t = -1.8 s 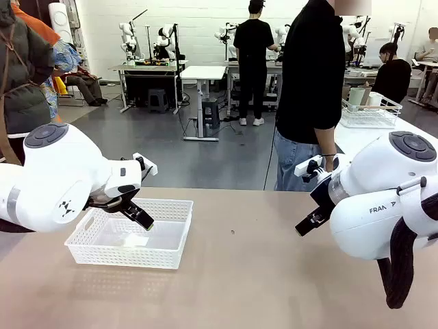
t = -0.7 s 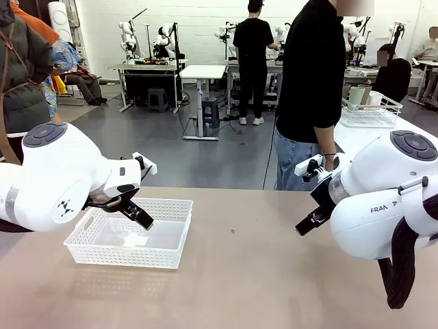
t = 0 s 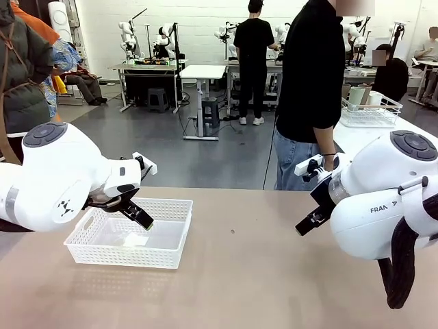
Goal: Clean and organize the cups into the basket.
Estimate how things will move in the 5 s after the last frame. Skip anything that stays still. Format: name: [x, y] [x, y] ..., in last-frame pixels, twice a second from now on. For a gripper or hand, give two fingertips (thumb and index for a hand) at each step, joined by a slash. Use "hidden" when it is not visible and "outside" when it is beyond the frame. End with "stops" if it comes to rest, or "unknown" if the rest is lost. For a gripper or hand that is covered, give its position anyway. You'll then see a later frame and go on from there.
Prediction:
light green cup: [355, 99] [355, 99] hidden hidden [372, 74] [367, 72] hidden hidden hidden hidden [363, 98]
blue towel: hidden hidden hidden hidden [388, 100] [383, 84] [383, 95] [386, 99] [374, 84] [369, 105] [369, 118]
hand on the right: [333, 173]/[330, 182] [344, 160]/[342, 169] [388, 121]/[395, 126] [392, 96]/[398, 101] [393, 73]/[399, 78] [380, 62]/[386, 67] [385, 69]/[390, 75] [381, 70]/[388, 75] [365, 61]/[370, 64] [377, 70]/[385, 74] [385, 77]/[392, 82]
hand on the left: outside outside [365, 86]/[372, 82] [368, 78]/[373, 71] [368, 72]/[372, 64] [356, 76]/[361, 70] [359, 74]/[364, 69] [359, 77]/[365, 74] [350, 74]/[356, 69] [354, 77]/[361, 73] [361, 78]/[370, 74]
robot's left gripper: [148, 226]/[126, 211] [128, 221]/[107, 201] [115, 227]/[95, 204] [118, 226]/[98, 204] [89, 180]/[87, 184] [3, 147]/[17, 176] outside outside outside stops
robot's right gripper: [323, 215]/[299, 231] [343, 212]/[318, 231] [358, 220]/[334, 243] [354, 221]/[330, 241] [373, 202]/[370, 197] [432, 203]/outside outside outside outside stops

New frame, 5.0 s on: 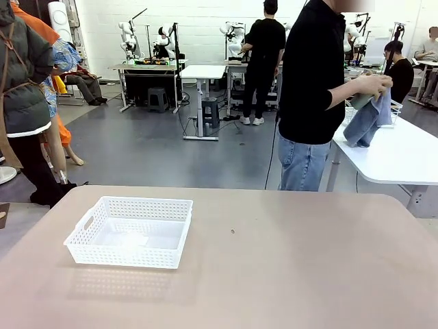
light green cup: [363, 98] [384, 128] [353, 194] [335, 233] stops
blue towel: [369, 118] [366, 121] [367, 123] [365, 123] [358, 119] [345, 115] [336, 111] [341, 111] [351, 113] [359, 117] [363, 114]
hand on the right: [385, 77]/[392, 82] [400, 108]/[410, 115] [347, 180]/[360, 185] [336, 193]/[348, 199] [375, 126]/[380, 137] [358, 104]/[363, 112] [345, 86]/[350, 91] [355, 84]/[360, 89] [368, 89]/[373, 92] [372, 98]/[375, 103] [376, 95]/[376, 101]
hand on the left: [361, 78]/[370, 74] [368, 93]/[378, 94] [368, 95]/[376, 99] [365, 96]/[372, 100] [357, 92]/[363, 95] [348, 87]/[354, 87] [341, 82]/[348, 80] [346, 82]/[353, 80] [358, 86]/[364, 86] [366, 93]/[372, 95] outside
robot's left gripper: outside outside outside outside outside outside [24, 204]/outside [46, 218]/[9, 221] [46, 215]/[9, 218] [63, 207]/[29, 208] [84, 203]/[51, 204]
robot's right gripper: outside outside outside outside outside outside [429, 244]/outside [419, 261]/outside [419, 260]/outside [400, 259]/[422, 280] [381, 255]/[403, 277]

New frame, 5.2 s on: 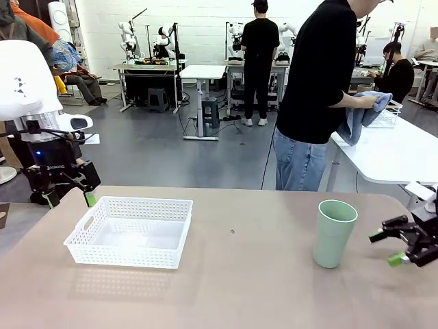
light green cup: [335, 233] [335, 233] [335, 233] [335, 233] [335, 233] [331, 235] [329, 238] stops
blue towel: [363, 115] [372, 112] [382, 96] [378, 96] [373, 97] [368, 100] stops
hand on the right: [377, 97]/[376, 103] [381, 85]/[380, 92] [379, 71]/[387, 78] [378, 72]/[387, 80] [375, 72]/[385, 80] [377, 70]/[383, 81] [377, 70]/[383, 80] [376, 69]/[384, 79] stops
robot's left gripper: [89, 205]/[57, 206] [94, 206]/[61, 207] [94, 206]/[61, 207] [88, 211]/[55, 213] [86, 213]/[53, 218] [89, 225]/[57, 230] [91, 236]/[58, 239] [90, 244]/[56, 246] [94, 241]/[61, 243] [83, 250]/[71, 251] [78, 251]/[76, 251]
robot's right gripper: [372, 241]/[389, 263] [353, 226]/[361, 244] [354, 226]/[362, 244] [348, 226]/[357, 245] [341, 225]/[353, 245] [328, 232]/[341, 252] [316, 243]/[330, 263] [312, 243]/[325, 264] [312, 243]/[325, 264] [309, 249]/[314, 258] [309, 248]/[316, 259]

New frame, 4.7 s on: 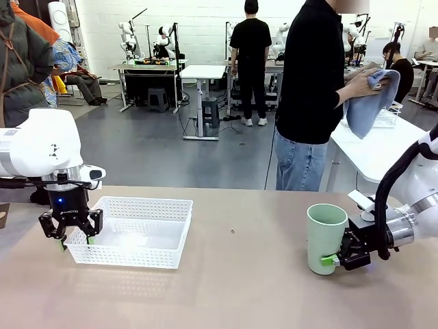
white plastic basket: [132, 232] [133, 231] [135, 229] [174, 232] [213, 234] [240, 233] stops
light green cup: [326, 238] [326, 237] [326, 237] [344, 185] [361, 133] [358, 140] [347, 141] [294, 144] [279, 193] stops
brown cup: [364, 75] [364, 78] [364, 81] [365, 81] [366, 80] [365, 80] [365, 85] hidden hidden hidden hidden
blue towel: [370, 101] [369, 101] [368, 100] [376, 96] [384, 93] [383, 92] [383, 93] hidden hidden hidden hidden
hand on the right: [376, 69]/[387, 81] [376, 69]/[387, 82] [376, 69]/[387, 84] [378, 71]/[387, 85] [380, 72]/[387, 86] [378, 70]/[387, 83] [378, 76]/[379, 84] [368, 73]/[373, 80] outside outside outside
robot's left gripper: [82, 250]/[72, 250] [81, 251]/[73, 251] [79, 251]/[77, 251] [110, 248]/[108, 248] [154, 248]/[152, 248] [183, 248]/[182, 248] stops
robot's right gripper: [310, 249]/[315, 257] [310, 253]/[312, 255] [309, 242]/[321, 260] [330, 173]/[334, 188] [340, 142]/[341, 154] [337, 149]/[339, 161] [336, 148]/[338, 161] [295, 154]/[291, 172] [290, 204]/[288, 223] [290, 197]/[292, 214] [287, 200]/[289, 217]

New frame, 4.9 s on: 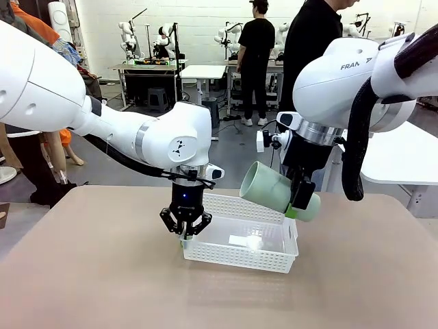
light green cup: [278, 191] [269, 199] [261, 208] [259, 218] [259, 225] [258, 232] [260, 240] stops
brown cup: hidden hidden hidden hidden hidden hidden hidden hidden hidden [352, 90] [359, 99]
blue towel: hidden hidden hidden hidden hidden hidden hidden hidden [364, 101] [370, 110] [368, 108]
hand on the right: outside outside outside [360, 82]/[364, 87] [358, 83]/[363, 88] [354, 84]/[359, 89] outside outside [363, 84]/[368, 88] [372, 81]/[379, 89] [374, 77]/[389, 86]
hand on the left: outside outside outside outside outside outside outside outside outside [346, 87]/[350, 82] [360, 84]/[370, 79]
robot's right gripper: [287, 200]/[289, 217] [281, 204]/[284, 222] [268, 215]/[272, 234] [266, 223]/[268, 241] [266, 232]/[267, 250] [265, 240]/[266, 257] [264, 238]/[266, 257] [263, 228]/[264, 247] [305, 170]/[314, 189] [372, 199]/[390, 224] [392, 204]/[407, 225]

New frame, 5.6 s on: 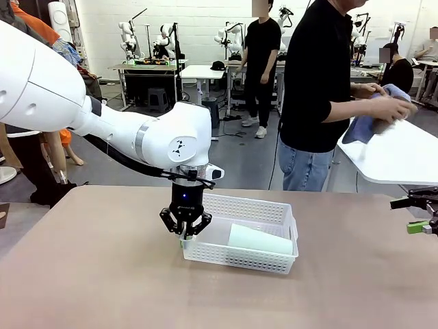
brown cup: [387, 119] [364, 182] [346, 233] [346, 233] [346, 233] [346, 233] [346, 233] [345, 233] [342, 232] [345, 221] [364, 169]
blue towel: [371, 115] [372, 117] [372, 117] [364, 112] [351, 104] [344, 105] [347, 105] [353, 106] [358, 108] [357, 104] [355, 104]
hand on the right: [404, 103]/[415, 110] [360, 172]/[371, 175] [333, 218]/[343, 218] [361, 162]/[372, 160] [363, 83]/[366, 91] [356, 84]/[358, 93] [361, 85]/[365, 93] [367, 89]/[372, 95] [367, 89]/[370, 97] [364, 78]/[367, 87] [362, 80]/[363, 88]
hand on the left: [374, 90]/[385, 93] [374, 94]/[383, 99] [373, 96]/[381, 103] [366, 91]/[373, 96] [353, 82]/[361, 80] [345, 83]/[352, 81] [348, 83]/[355, 82] [354, 84]/[360, 84] [359, 85]/[366, 84] [353, 79]/[360, 74] [348, 85]/[355, 82]
robot's right gripper: [392, 206]/[407, 228] [392, 206]/[407, 228] [392, 206]/[407, 228] [391, 207]/[406, 229] [376, 226]/[390, 248] [365, 232]/[379, 252] [354, 232]/[367, 252] [336, 233]/[350, 253] [327, 242]/[330, 246] [327, 233]/[338, 250] [343, 177]/[360, 189]

